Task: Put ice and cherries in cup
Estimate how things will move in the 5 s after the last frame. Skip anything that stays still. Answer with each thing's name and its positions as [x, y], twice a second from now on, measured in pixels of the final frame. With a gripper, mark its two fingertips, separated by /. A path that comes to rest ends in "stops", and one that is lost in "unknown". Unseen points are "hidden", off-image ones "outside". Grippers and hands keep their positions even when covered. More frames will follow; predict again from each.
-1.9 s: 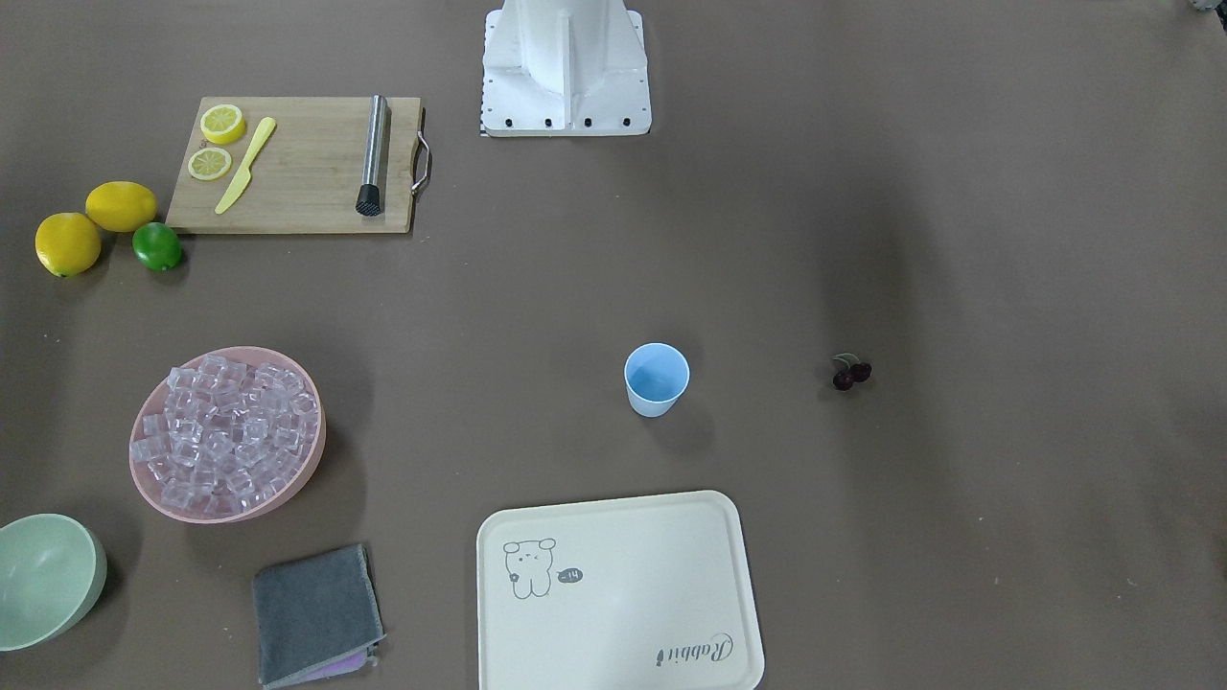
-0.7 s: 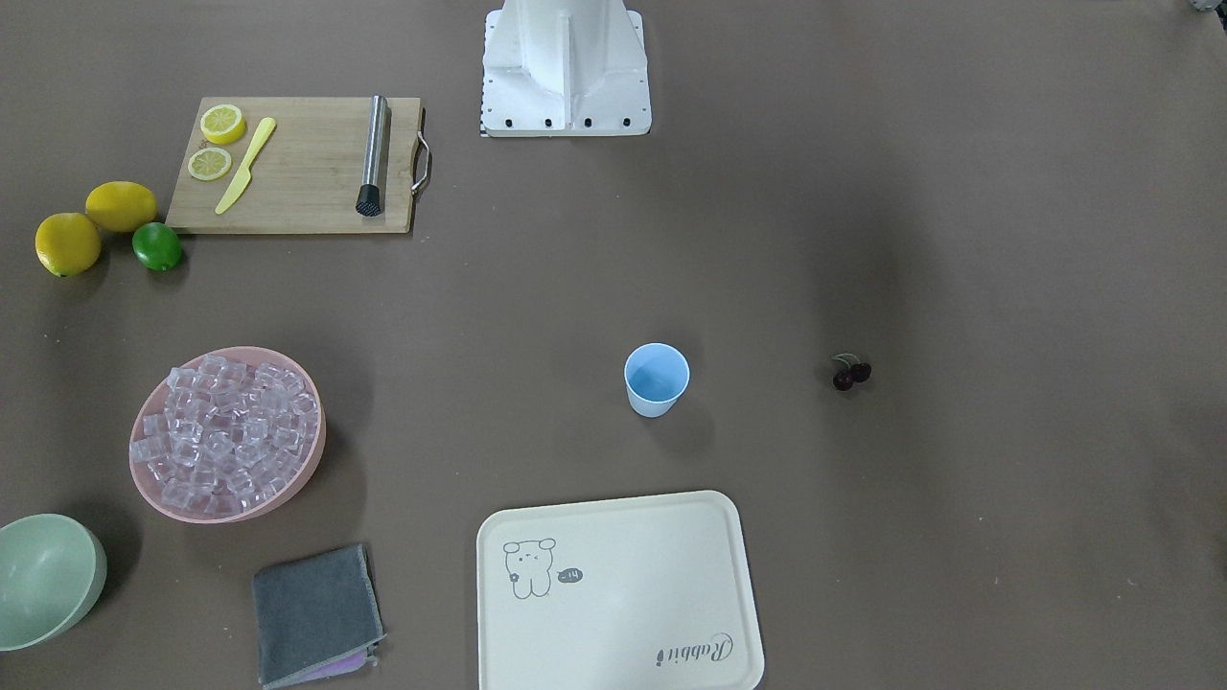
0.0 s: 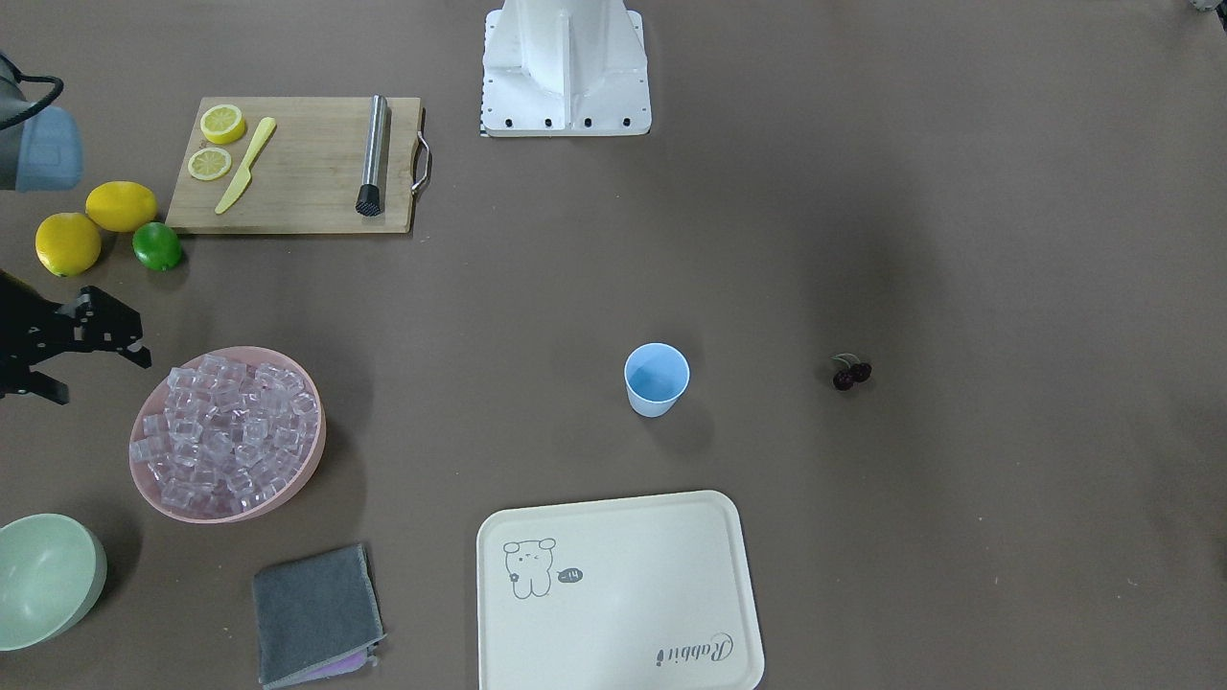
pink bowl of ice cubes: [226, 433] [225, 432] [223, 430] [217, 420] [206, 401] [195, 383] stops
left gripper: [65, 401]/[148, 364] [112, 399]/[194, 362] [159, 398]/[240, 360] [187, 397]/[267, 358] [197, 399]/[275, 357] [206, 400]/[283, 357] [205, 406]/[277, 362] [200, 414]/[265, 370] [202, 412]/[259, 372] [205, 408]/[254, 372] [207, 403]/[244, 377]

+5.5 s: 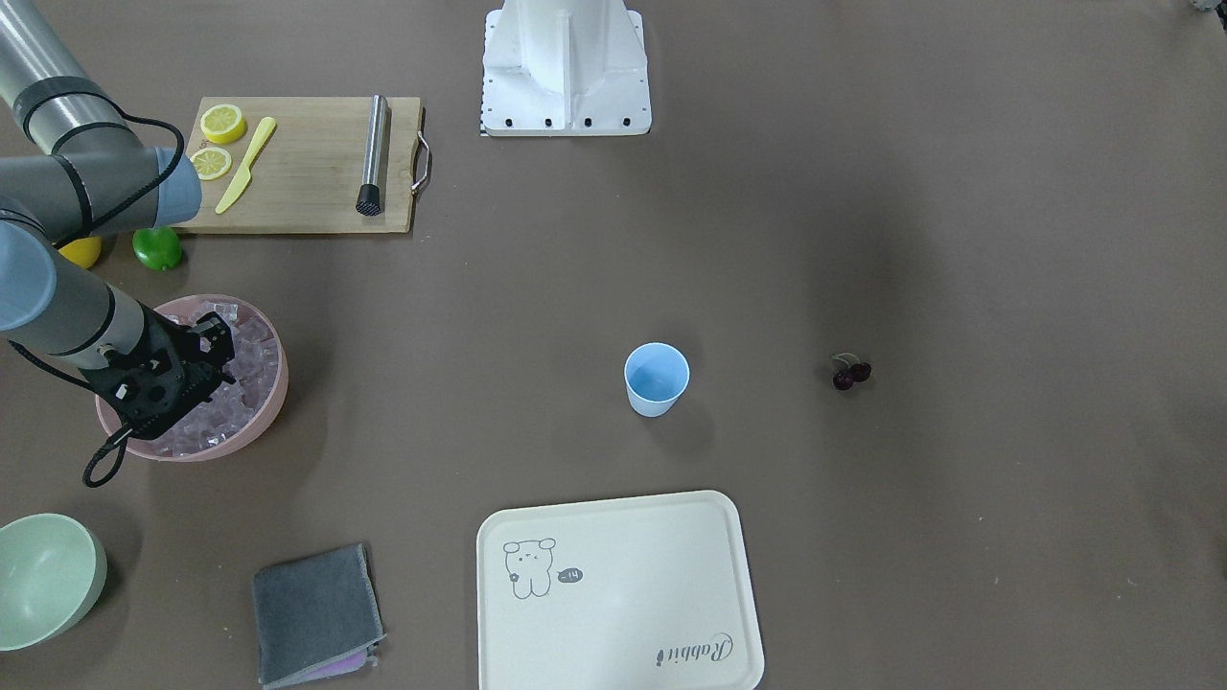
left gripper: [209, 399]/[234, 381] [239, 396]/[264, 378] [274, 392]/[299, 375] [398, 372]/[423, 359] [522, 351]/[548, 343] [644, 332]/[671, 328] [644, 355]/[672, 350] [644, 379]/[673, 373] [591, 375]/[645, 357] [513, 365]/[593, 335] [357, 355]/[439, 328]

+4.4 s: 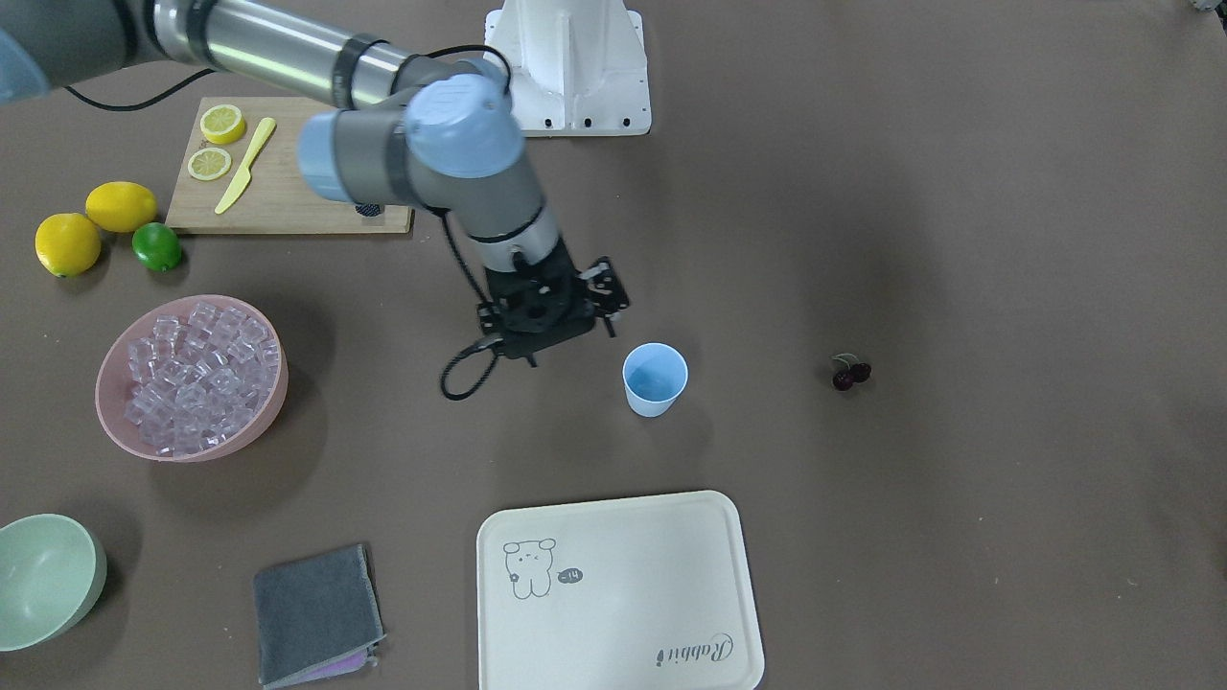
left gripper: [533, 366]/[613, 335] [377, 356]/[459, 329] [228, 349]/[312, 324] [189, 388]/[272, 354] [180, 408]/[259, 368] [185, 419]/[260, 374] [191, 421]/[259, 377] [198, 410]/[254, 375] [204, 402]/[250, 374] [207, 400]/[247, 375] [207, 392]/[242, 371]

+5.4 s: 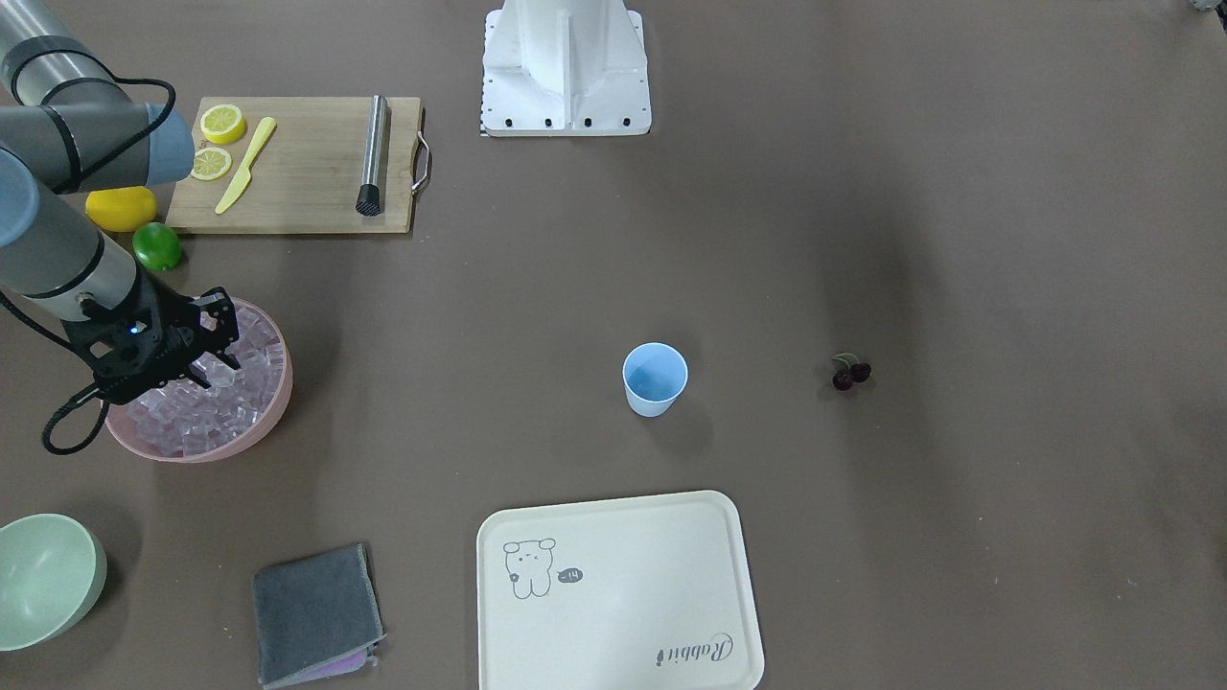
clear ice cube: [220, 374] [373, 358] [525, 343] [630, 351] [664, 373] [660, 382] stops
left gripper: [207, 385]/[238, 368] [359, 367]/[388, 353] [511, 348]/[539, 339] [616, 355]/[643, 346] [650, 374]/[678, 364] [645, 375]/[678, 364] [631, 376]/[676, 362] [573, 378]/[663, 351] [407, 379]/[491, 349] [241, 381]/[320, 348] [169, 392]/[243, 358]

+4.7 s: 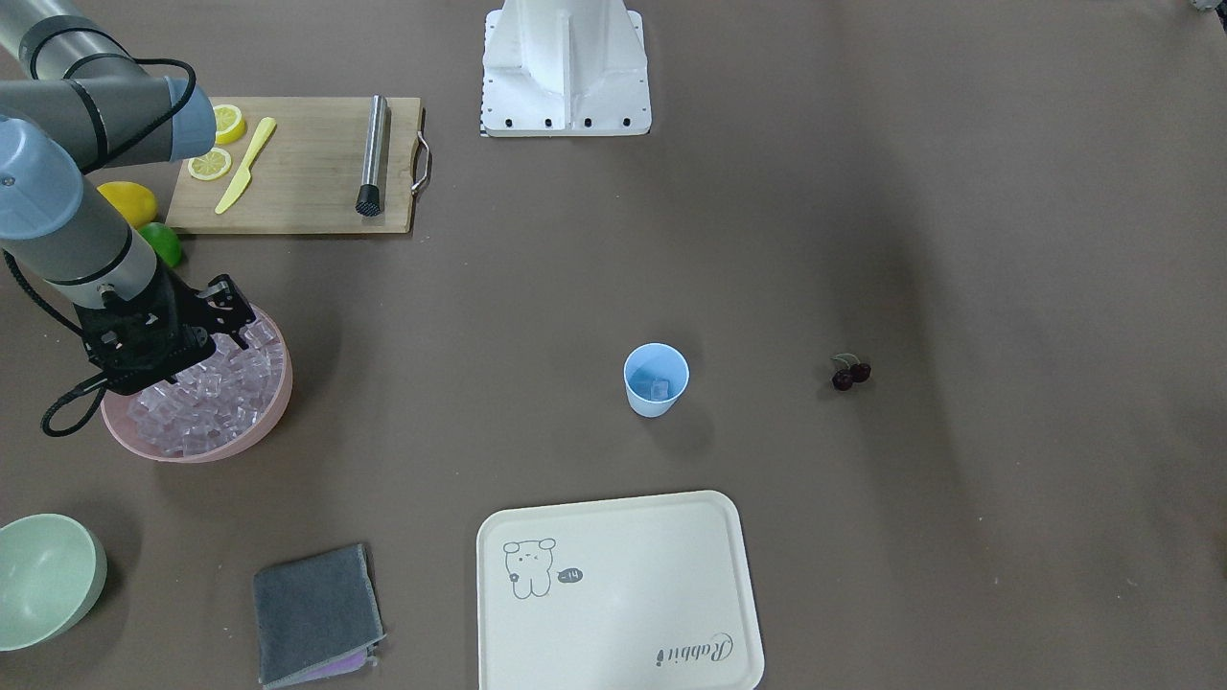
left gripper: [171, 381]/[247, 347] [168, 400]/[240, 365] [171, 411]/[236, 380] [184, 410]/[235, 387] [197, 407]/[235, 392] [210, 401]/[242, 386] [279, 390]/[307, 377] [414, 374]/[441, 363] [536, 363]/[563, 354] [632, 360]/[659, 352] [639, 370]/[667, 362]

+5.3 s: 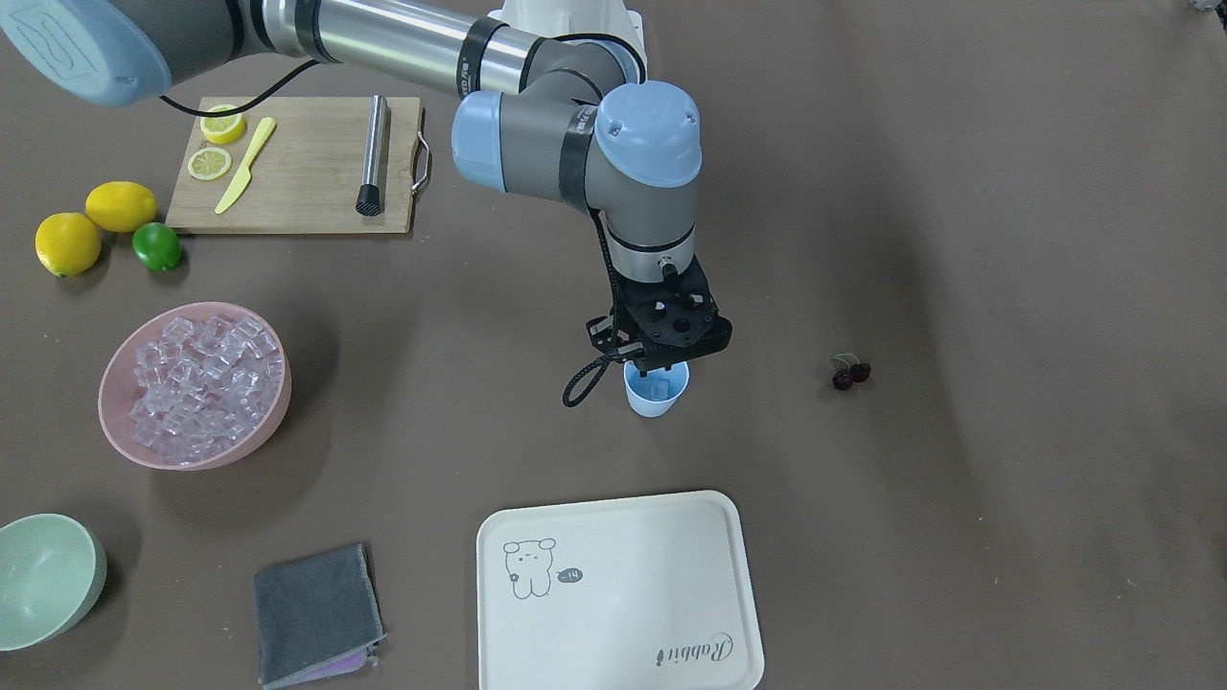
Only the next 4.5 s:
left gripper: [642, 376]/[671, 368] [613, 383]/[668, 370] [583, 390]/[664, 371] outside outside outside outside outside outside outside
right gripper: outside outside outside outside [853, 376]/[926, 402] [836, 382]/[909, 404] [817, 382]/[888, 401] [810, 372]/[877, 388] [815, 372]/[862, 384] [823, 375]/[848, 382]

